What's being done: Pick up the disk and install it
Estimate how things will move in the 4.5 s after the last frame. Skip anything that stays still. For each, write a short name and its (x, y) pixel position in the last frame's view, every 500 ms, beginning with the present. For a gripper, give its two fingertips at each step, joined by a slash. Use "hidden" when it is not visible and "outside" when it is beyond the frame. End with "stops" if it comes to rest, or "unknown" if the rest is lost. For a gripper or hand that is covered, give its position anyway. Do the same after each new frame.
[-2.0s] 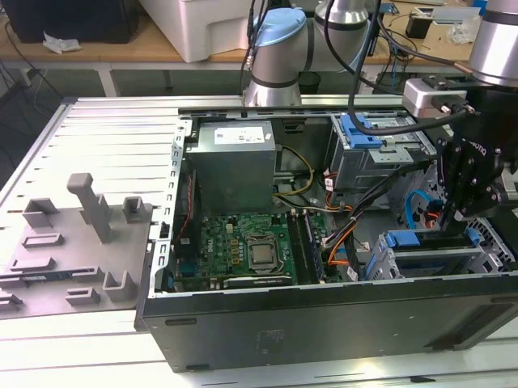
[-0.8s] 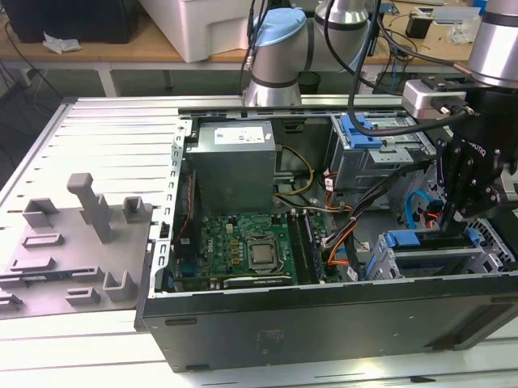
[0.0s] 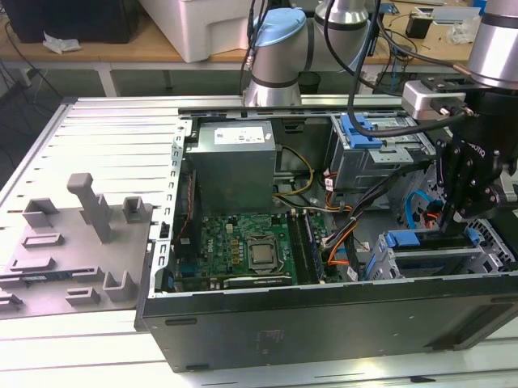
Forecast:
gripper: (450, 225)/(452, 229) (449, 226)/(452, 229) (449, 226)/(452, 229) (449, 226)/(452, 229) (449, 226)/(452, 229) (449, 225)/(452, 230) (446, 221)/(456, 235) (447, 219)/(457, 233) (450, 213)/(461, 227) (451, 209)/(462, 223)

